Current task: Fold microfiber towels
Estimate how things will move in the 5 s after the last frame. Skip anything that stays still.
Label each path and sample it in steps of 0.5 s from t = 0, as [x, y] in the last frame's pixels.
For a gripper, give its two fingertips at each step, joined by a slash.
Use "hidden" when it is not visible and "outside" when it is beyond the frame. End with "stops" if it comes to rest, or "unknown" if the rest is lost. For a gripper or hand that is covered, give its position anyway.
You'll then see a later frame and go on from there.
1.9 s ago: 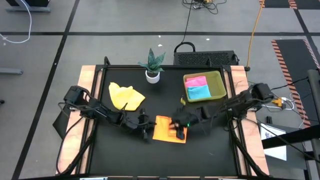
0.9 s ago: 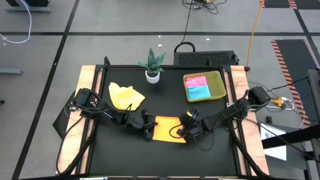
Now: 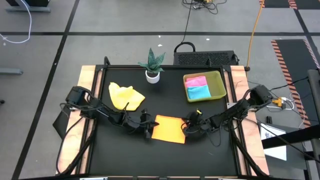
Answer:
orange microfiber towel: [170, 129] [169, 129] [170, 130] [168, 125] [168, 124] [168, 132] [169, 136] stops
left gripper: [159, 123]/[159, 125] [160, 117]/[159, 118] [160, 124]/[160, 125] [159, 116]/[158, 117] [155, 121]/[154, 123] [154, 124]/[152, 126] [156, 119]/[155, 122] [158, 121]/[158, 123] [160, 123]/[160, 125] [161, 123]/[161, 125] [163, 123]/[163, 125]
right gripper: [182, 129]/[183, 130] [180, 125]/[181, 126] [180, 127]/[181, 127] [182, 139]/[182, 140] [181, 131]/[181, 132] [178, 139]/[179, 140] [179, 143]/[179, 144] [176, 133]/[176, 134] [174, 127]/[175, 129] stops

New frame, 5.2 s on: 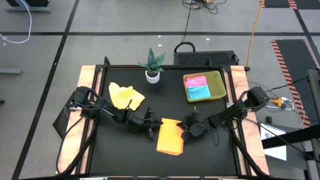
orange microfiber towel: [171, 136] [172, 132] [172, 131] [173, 129] [171, 127] [169, 130] [166, 130] [165, 132] stops
left gripper: [163, 123]/[163, 123] [165, 121]/[164, 122] [167, 122]/[167, 123] [167, 129]/[167, 130] [164, 131]/[164, 132] [164, 132]/[164, 133] [164, 130]/[164, 131] [161, 135]/[161, 136] [159, 138]/[159, 140] [158, 138]/[157, 141] [157, 138]/[155, 142]
right gripper: [176, 124]/[177, 125] [178, 119]/[178, 120] [176, 117]/[175, 119] [174, 111]/[172, 116] [172, 113]/[171, 115] [172, 119]/[170, 120] [165, 124]/[164, 126] [165, 126]/[164, 128] [165, 129]/[164, 131] [164, 131]/[164, 133] [163, 133]/[164, 136]

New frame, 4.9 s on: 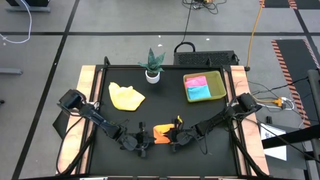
left gripper: [157, 138]/[155, 142] [157, 137]/[155, 140] [157, 135]/[154, 138] [158, 135]/[156, 140] [159, 135]/[158, 141] [160, 133]/[158, 140] [159, 132]/[158, 136] [159, 131]/[158, 135] [159, 131]/[159, 134] [159, 129]/[159, 134] [154, 128]/[155, 136]
right gripper: [163, 133]/[163, 136] [164, 134]/[164, 139] [165, 136]/[166, 143] [167, 136]/[168, 142] [170, 136]/[171, 140] [172, 136]/[172, 139] [172, 136]/[172, 138] [171, 132]/[172, 139] [168, 129]/[168, 136] [168, 127]/[168, 132] [165, 120]/[166, 129]

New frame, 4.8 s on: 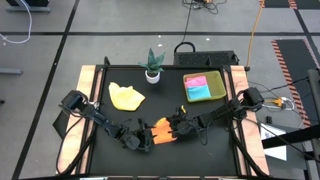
orange microfiber towel: [163, 131] [162, 127] [162, 126] [162, 125] [161, 125] [161, 125] [161, 124] [161, 122] [161, 122] stops
left gripper: [156, 127]/[158, 135] [150, 130]/[151, 138] [152, 128]/[153, 134] [153, 125]/[154, 130] [154, 128]/[154, 133] [155, 131]/[155, 136] [157, 131]/[157, 137] [156, 120]/[159, 124] [158, 120]/[160, 124] [159, 121]/[160, 126] [160, 123]/[160, 128]
right gripper: [166, 118]/[167, 132] [165, 122]/[165, 123] [164, 119]/[164, 121] [162, 117]/[163, 118] [162, 115]/[163, 116] [162, 112]/[163, 114] [162, 112]/[163, 113] [162, 113]/[163, 115] [162, 116]/[162, 117] [162, 112]/[162, 114] [162, 109]/[162, 110]

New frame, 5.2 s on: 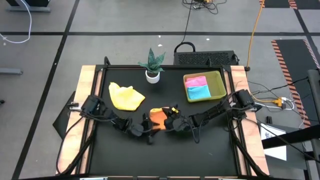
orange microfiber towel: [161, 119] [159, 122] [159, 123] [159, 124] [159, 125] [160, 129] [162, 130] [161, 131] [161, 133] [161, 134] [160, 137]
left gripper: [160, 125]/[161, 129] [154, 133]/[155, 138] [154, 127]/[155, 133] [153, 122]/[154, 127] [155, 125]/[156, 131] [156, 132]/[155, 137] [156, 132]/[155, 138] [155, 133]/[154, 138] [154, 133]/[153, 138] [153, 133]/[152, 138] [153, 136]/[151, 141]
right gripper: [162, 109]/[162, 110] [161, 114]/[162, 115] [163, 115]/[162, 120] [165, 116]/[163, 125] [166, 117]/[163, 127] [162, 127]/[163, 133] [167, 123]/[169, 130] [166, 126]/[167, 132] [165, 129]/[166, 133] [164, 133]/[165, 137] [163, 138]/[164, 142]

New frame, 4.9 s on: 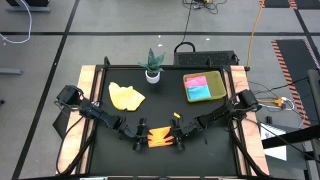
left gripper: [153, 135]/[152, 140] [151, 141]/[149, 145] [147, 147]/[146, 151] [149, 146]/[148, 148] [151, 144]/[150, 146] [152, 142]/[151, 145] [153, 138]/[152, 144] [152, 143]/[150, 148] [154, 136]/[153, 142] [154, 134]/[154, 139] [154, 134]/[154, 139]
right gripper: [163, 138]/[165, 142] [162, 136]/[163, 142] [154, 139]/[158, 147] [152, 140]/[154, 144] [152, 141]/[153, 144] [153, 139]/[155, 145] [154, 137]/[158, 145] [166, 129]/[166, 133] stops

